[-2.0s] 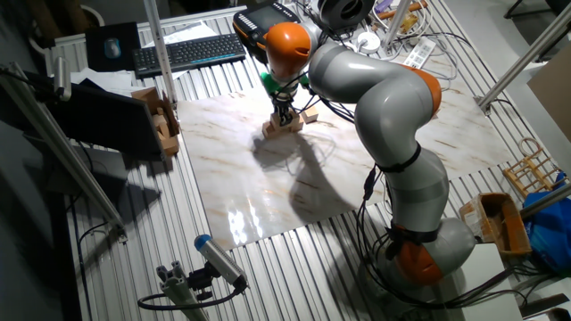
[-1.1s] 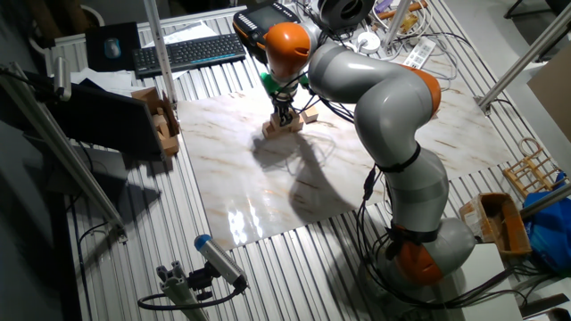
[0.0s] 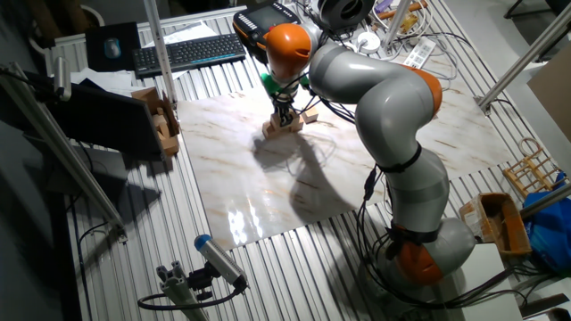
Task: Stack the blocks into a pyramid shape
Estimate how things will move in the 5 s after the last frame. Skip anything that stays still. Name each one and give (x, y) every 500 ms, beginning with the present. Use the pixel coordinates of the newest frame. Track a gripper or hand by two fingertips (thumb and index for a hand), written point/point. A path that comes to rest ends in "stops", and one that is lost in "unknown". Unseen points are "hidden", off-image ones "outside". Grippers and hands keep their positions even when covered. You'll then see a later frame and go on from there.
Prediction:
gripper: (277, 115)/(282, 125) (277, 115)/(282, 125) (278, 116)/(282, 126) (278, 116)/(282, 126) (278, 116)/(282, 126) (278, 116)/(282, 127) (277, 113)/(283, 127) (276, 110)/(283, 127) (278, 102)/(287, 121) (288, 96)/(301, 113) (301, 96)/(312, 114)

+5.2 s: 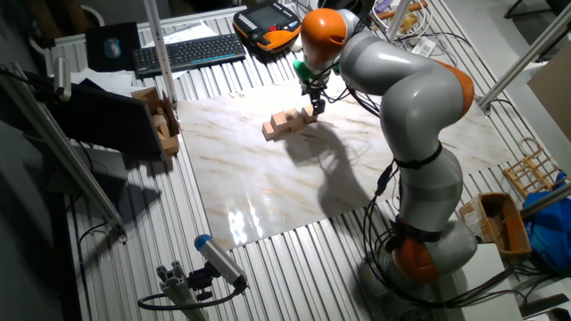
wooden cube block: (310, 114) (310, 114) (310, 114) (310, 114) (310, 114) (310, 114) (309, 113) (306, 108) (301, 107) (296, 106) (292, 106)
gripper: (304, 96)/(314, 114) (305, 97)/(314, 115) (304, 102)/(313, 120) (305, 104)/(313, 121) (305, 105)/(312, 120) (305, 108)/(312, 121) (305, 108)/(310, 118) (305, 103)/(310, 112) (303, 100)/(308, 110) (295, 96)/(301, 106) (288, 99)/(294, 109)

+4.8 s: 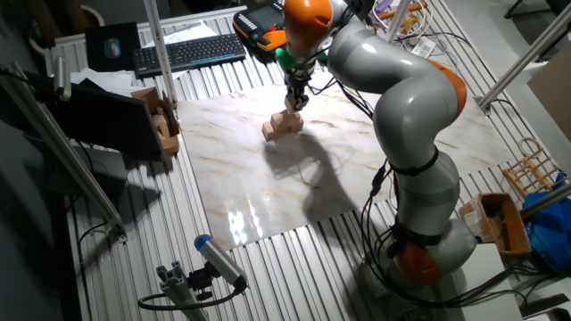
gripper: (291, 98)/(296, 108) (286, 103)/(292, 113) (286, 104)/(290, 114) stops

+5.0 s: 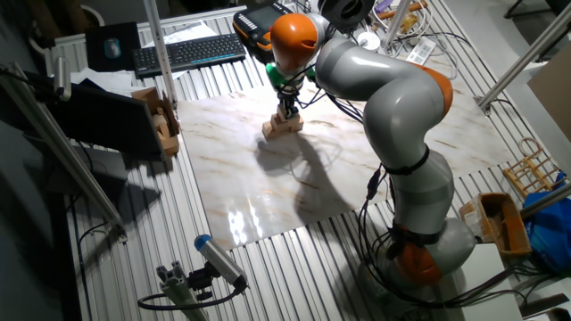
human hand: outside outside outside outside outside outside outside (202, 7)/(215, 8) (205, 29)/(215, 30) (207, 40)/(217, 42) (207, 41)/(218, 44)
gripper: (283, 107)/(287, 117) (283, 107)/(287, 117) (282, 105)/(288, 119) (282, 100)/(291, 119) (286, 95)/(295, 114) (292, 95)/(302, 109) (301, 97)/(307, 104) (312, 100)/(313, 100) stops

